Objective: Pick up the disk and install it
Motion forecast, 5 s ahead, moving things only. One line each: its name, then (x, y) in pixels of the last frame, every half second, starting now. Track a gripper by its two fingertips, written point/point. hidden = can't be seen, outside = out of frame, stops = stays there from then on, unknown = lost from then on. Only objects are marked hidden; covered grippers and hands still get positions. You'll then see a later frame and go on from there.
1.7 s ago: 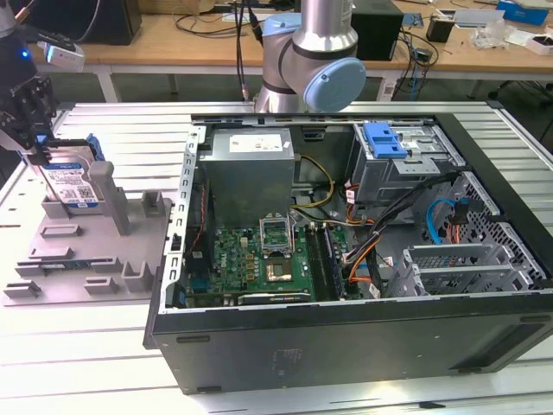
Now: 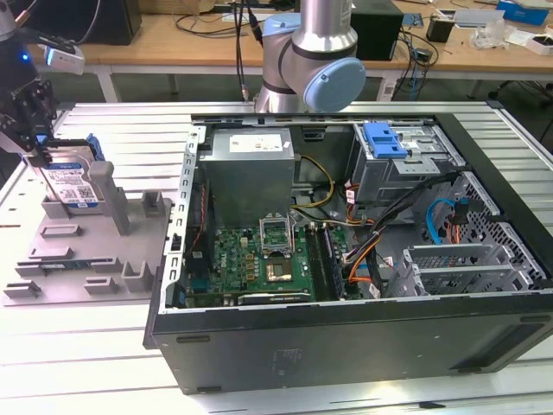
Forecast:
hard disk in blue caddy: (71, 176) (71, 176) (71, 176) (71, 176) (71, 176) (71, 176) (69, 172) (67, 168) (64, 163) (61, 159) (58, 153)
gripper: (48, 154)/(38, 168) (48, 154)/(38, 168) (47, 156)/(39, 167) (47, 156)/(39, 167) (47, 156)/(39, 167) (47, 156)/(39, 167) (45, 152)/(37, 163) (42, 147)/(34, 158) (40, 142)/(31, 152) (37, 137)/(28, 147) (34, 131)/(25, 142)

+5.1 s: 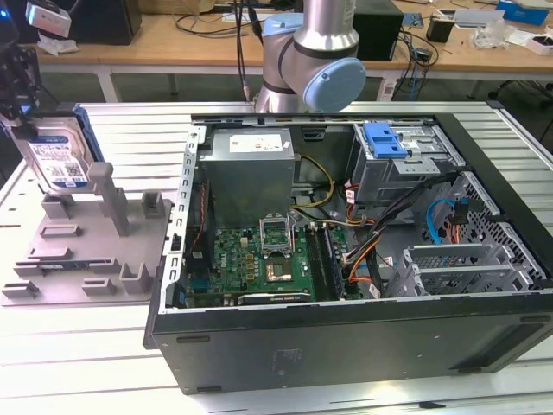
hard disk in blue caddy: (57, 152) (54, 146) (52, 140) (49, 133) (47, 127) (42, 117) (36, 107) (29, 97) (25, 88) (20, 80) (17, 73)
gripper: (33, 130)/(24, 140) (29, 123)/(20, 133) (26, 117)/(16, 127) (21, 109)/(11, 119) (16, 100)/(6, 110) (10, 89)/outside (5, 79)/outside outside outside outside outside

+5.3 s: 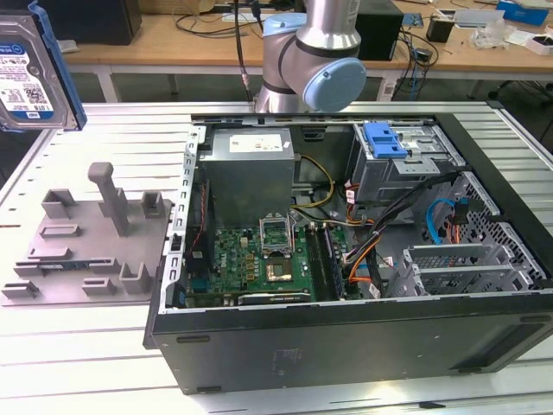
hard disk in blue caddy: (16, 72) (16, 72) (17, 72) (17, 73) (24, 74) (34, 77) (47, 82) (58, 85) (67, 86) (83, 91) (99, 96)
gripper: outside outside outside outside outside outside (12, 47)/outside (22, 50)/(10, 59) (34, 50)/(21, 60) (49, 53)/(36, 63) (62, 57)/(50, 68)

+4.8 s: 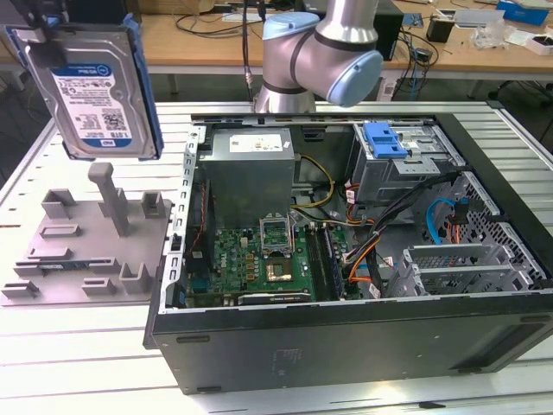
hard disk in blue caddy: (92, 94) (109, 100) (128, 106) (150, 112) (180, 119) (214, 126) (249, 133) (283, 140) (313, 147) (345, 153) (378, 158)
gripper: (57, 55)/(45, 66) (76, 61)/(65, 73) (95, 65)/(84, 78) (119, 71)/(109, 84) (144, 76)/(136, 90) (176, 82)/(170, 96) (213, 88)/(209, 103) (248, 94)/(247, 110) (279, 99)/(279, 116) (309, 104)/(312, 121) (348, 109)/(354, 127)

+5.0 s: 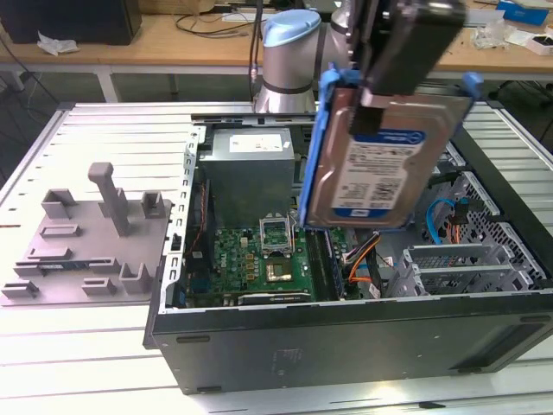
hard disk in blue caddy: (378, 158) (389, 160) (399, 161) (410, 162) (420, 163) (422, 163) (425, 162) (427, 162) (429, 162) stops
gripper: (348, 109)/(354, 127) (376, 113)/(384, 131) (389, 114)/(398, 133) (389, 114)/(398, 133) (389, 114)/(398, 133) (389, 114)/(399, 133) (389, 114)/(399, 133) (392, 114)/(402, 133) (397, 114)/(407, 133) (402, 114)/(414, 133) (402, 114)/(414, 133)

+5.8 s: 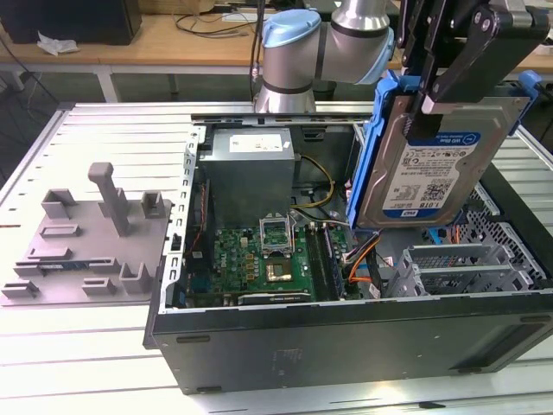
hard disk in blue caddy: (433, 159) (435, 159) (440, 159) (454, 160) (468, 160) (482, 161) (501, 161) (516, 161) (526, 162) stops
gripper: (401, 112)/(411, 131) (402, 111)/(412, 131) (406, 112)/(416, 132) (417, 113)/(428, 132) (434, 113)/(446, 133) (454, 114)/(467, 133) (475, 114)/(490, 133) (493, 114)/(509, 134) (502, 115)/(518, 134) stops

